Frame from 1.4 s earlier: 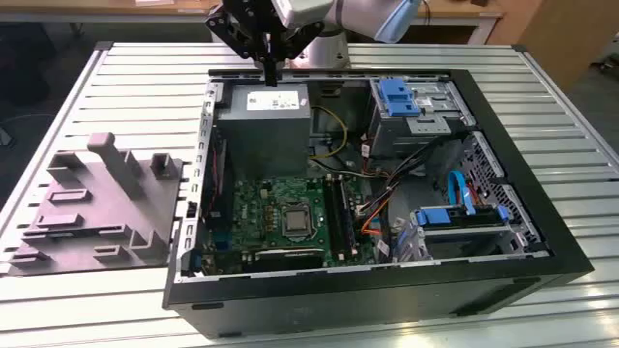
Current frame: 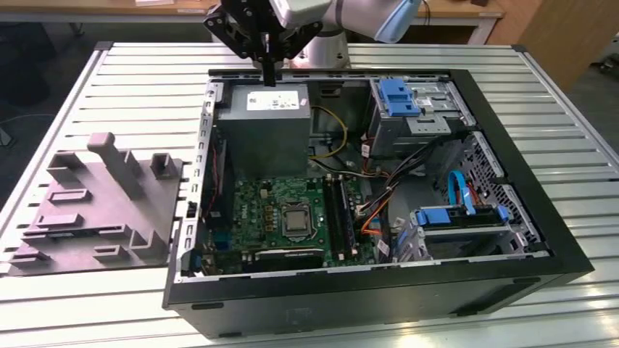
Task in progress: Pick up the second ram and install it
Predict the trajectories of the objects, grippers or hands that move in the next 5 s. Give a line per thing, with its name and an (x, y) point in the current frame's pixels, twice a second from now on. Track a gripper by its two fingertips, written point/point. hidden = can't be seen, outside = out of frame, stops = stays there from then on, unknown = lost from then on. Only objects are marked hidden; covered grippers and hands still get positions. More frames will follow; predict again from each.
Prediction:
gripper: (272, 88)/(271, 88) (266, 88)/(266, 88) (259, 89)/(259, 89) (252, 89)/(252, 89) (245, 89)/(245, 89) (238, 89)/(238, 89) (233, 90)/(233, 90) (228, 90)/(228, 90) (225, 90)/(225, 90) (223, 90)/(222, 90) (219, 90)/(219, 90)

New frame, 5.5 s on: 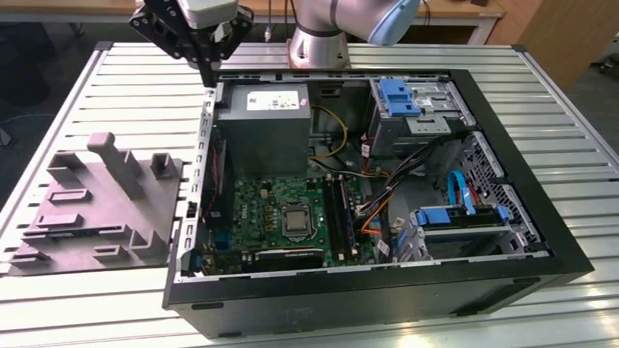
gripper: (213, 90)/(213, 90) (206, 91)/(206, 91) (199, 91)/(199, 91) (192, 91)/(192, 91) (185, 91)/(185, 91) (176, 92)/(176, 92) (167, 92)/(167, 92) (155, 93)/(155, 93) (144, 93)/(144, 93) (133, 94)/(133, 94) (122, 94)/(122, 94)

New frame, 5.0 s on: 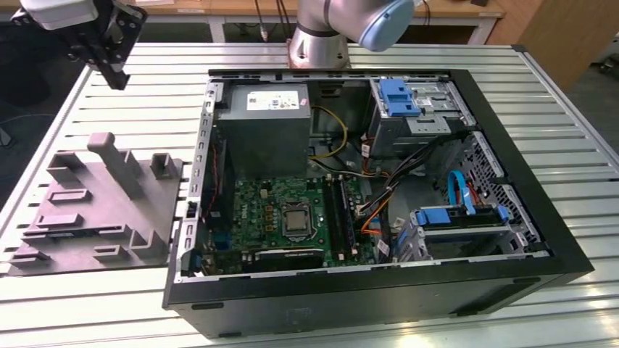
gripper: (122, 94)/(122, 94) (112, 94)/(112, 94) (102, 95)/(102, 95) (92, 95)/(92, 95) (82, 96)/(81, 96) (71, 96)/(71, 96) (62, 97)/(62, 97) (57, 101)/(57, 101) (54, 106)/(54, 106) (50, 113)/(50, 113) (46, 120)/(46, 120)

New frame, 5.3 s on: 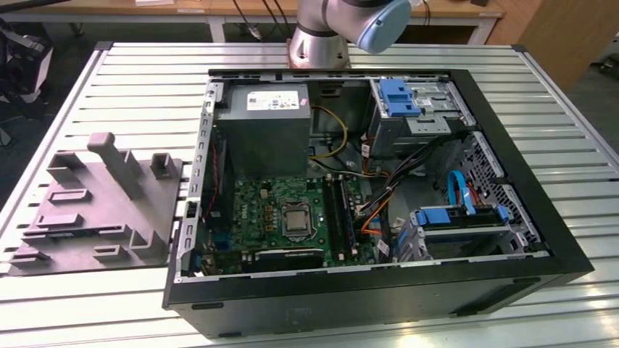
gripper: (44, 124)/(43, 124) (41, 130)/(41, 130) (40, 137)/(40, 137) (39, 144)/(38, 144) (37, 151)/(37, 151) (36, 158)/(35, 158) (34, 164)/(34, 164) (31, 172)/(31, 172) (31, 178)/(30, 178) stops

